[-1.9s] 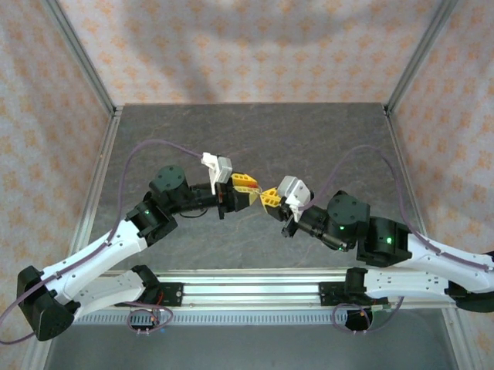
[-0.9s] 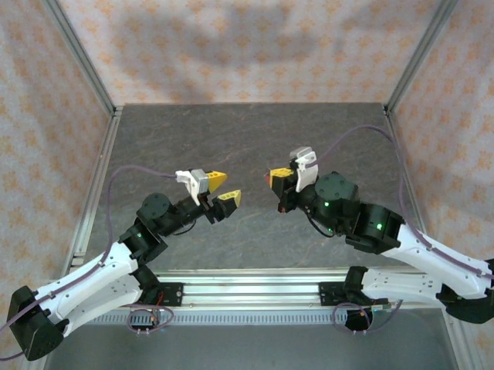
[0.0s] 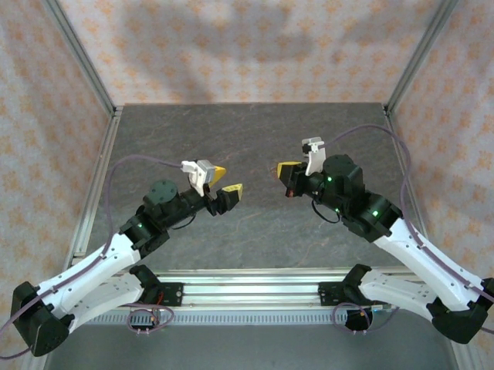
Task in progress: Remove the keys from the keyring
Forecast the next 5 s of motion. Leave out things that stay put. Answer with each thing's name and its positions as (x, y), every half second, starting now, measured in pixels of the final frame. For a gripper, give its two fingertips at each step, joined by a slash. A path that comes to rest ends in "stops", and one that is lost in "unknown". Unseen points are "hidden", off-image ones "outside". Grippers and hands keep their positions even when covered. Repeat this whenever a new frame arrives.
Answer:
keyring with silver key and red tag: (278, 170) (275, 166) (266, 169) (257, 170) (256, 170) (255, 169) (255, 166) (257, 166) (262, 173) (261, 177) (261, 181)
robot's left gripper: (226, 170)/(241, 184) (231, 167)/(245, 183) (245, 169)/(257, 187) (252, 164)/(264, 183) (252, 162)/(265, 182) (253, 162)/(263, 178) (258, 162)/(261, 166) (257, 165)/(258, 166) (261, 173)/(262, 174) (264, 182)/(265, 183) (264, 185)/(265, 185)
robot's right gripper: (280, 166)/(280, 166) (278, 164)/(279, 164) (272, 164)/(273, 164) (265, 164)/(265, 164) (264, 164)/(264, 164) (262, 163)/(262, 163) (261, 161)/(261, 161) (264, 161)/(264, 161) (271, 171)/(271, 171) (274, 186)/(274, 186) (272, 190)/(272, 190)

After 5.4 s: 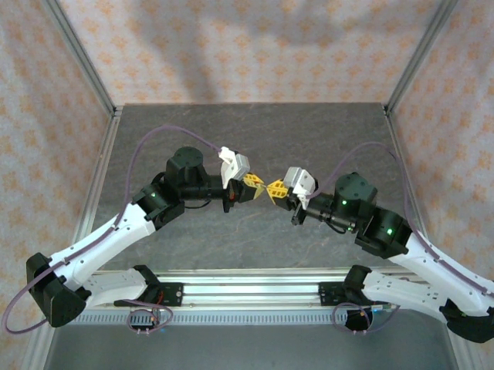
keyring with silver key and red tag: (261, 185) (256, 186) (251, 188) (248, 187) (246, 186) (245, 183) stops
robot's left gripper: (263, 184)/(263, 185) (243, 175)/(251, 189) (241, 174)/(252, 195) (245, 174)/(257, 195) (245, 168)/(257, 189) (248, 174)/(255, 186) (252, 175)/(254, 180) (252, 176)/(254, 180) (254, 179)/(255, 181) (253, 180)/(254, 181) (252, 175)/(257, 184)
robot's right gripper: (268, 189)/(268, 189) (262, 177)/(262, 177) (257, 179)/(257, 179) (254, 181)/(254, 181) (253, 180)/(253, 180) (253, 180)/(253, 180) (253, 179)/(253, 178) (254, 178)/(255, 178) stops

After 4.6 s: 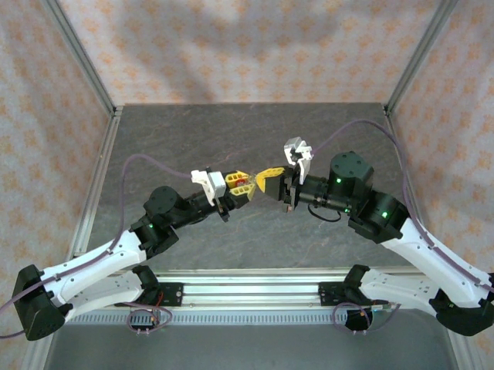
keyring with silver key and red tag: (246, 181) (249, 181) (251, 181) (252, 180) (252, 180) (253, 178) (253, 179) (253, 178) (253, 179) (253, 180) (256, 182)

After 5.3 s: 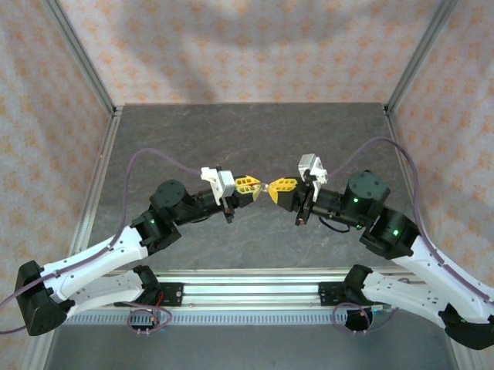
keyring with silver key and red tag: (259, 187) (260, 191) (259, 194) (258, 197) (255, 199) (254, 193) (254, 185) (250, 182) (249, 173) (253, 187) (256, 185)
robot's left gripper: (261, 183)/(261, 184) (262, 189)/(262, 189) (262, 191)/(262, 192) (261, 195)/(261, 195) (259, 197)/(259, 197) (259, 203)/(259, 203) (260, 189)/(260, 190) (253, 182)/(253, 183) (250, 178)/(250, 178) (252, 190)/(252, 190) (259, 189)/(259, 190)
robot's right gripper: (270, 187)/(270, 187) (271, 195)/(271, 195) (268, 200)/(268, 200) (263, 205)/(263, 205) (256, 208)/(256, 208) (253, 213)/(253, 213) (239, 246)/(239, 245) (262, 221)/(273, 200) (273, 182)/(291, 172) (262, 180)/(266, 178) (259, 190)/(257, 185)

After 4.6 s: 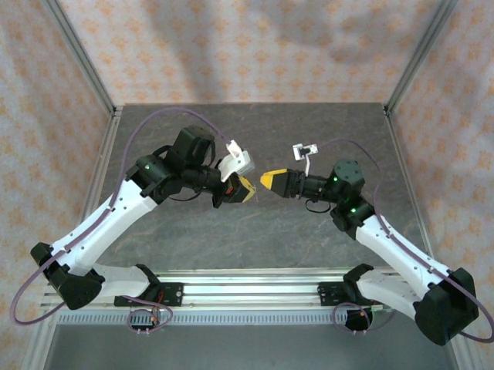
robot's right gripper: (262, 179)/(264, 176) (258, 193)/(256, 188) (259, 193)/(258, 193) (268, 190)/(268, 190) (264, 194)/(264, 194) (256, 190)/(257, 187) (257, 187)/(257, 187) (258, 197)/(258, 197) (255, 198)/(255, 198) (254, 196)/(254, 196) (253, 193)/(254, 193)

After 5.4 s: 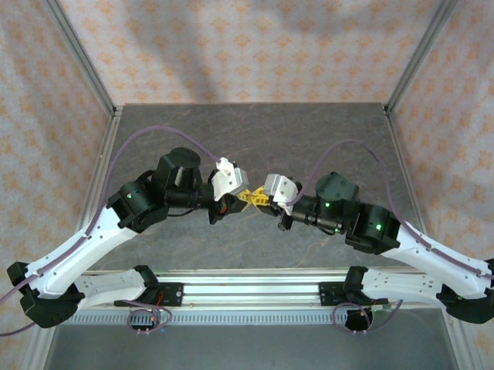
keyring with silver key and red tag: (250, 195) (252, 195) (250, 200) (248, 203) (242, 198) (240, 191) (236, 191) (232, 192) (229, 191) stops
robot's left gripper: (252, 198)/(253, 199) (253, 196)/(254, 197) (253, 201)/(253, 201) (249, 203)/(249, 204) (246, 201)/(246, 202) (232, 189)/(239, 205) (230, 181)/(239, 201) (235, 180)/(243, 199) (235, 180)/(241, 192) (236, 182)/(240, 191) (238, 186)/(239, 187)
robot's right gripper: (252, 197)/(252, 196) (257, 197)/(257, 197) (257, 205)/(257, 205) (251, 208)/(251, 208) (246, 197)/(246, 197) (243, 183)/(243, 183) (237, 189)/(237, 189) (233, 194)/(233, 194) (231, 196)/(231, 196) (233, 196)/(233, 196) (235, 192)/(235, 192)

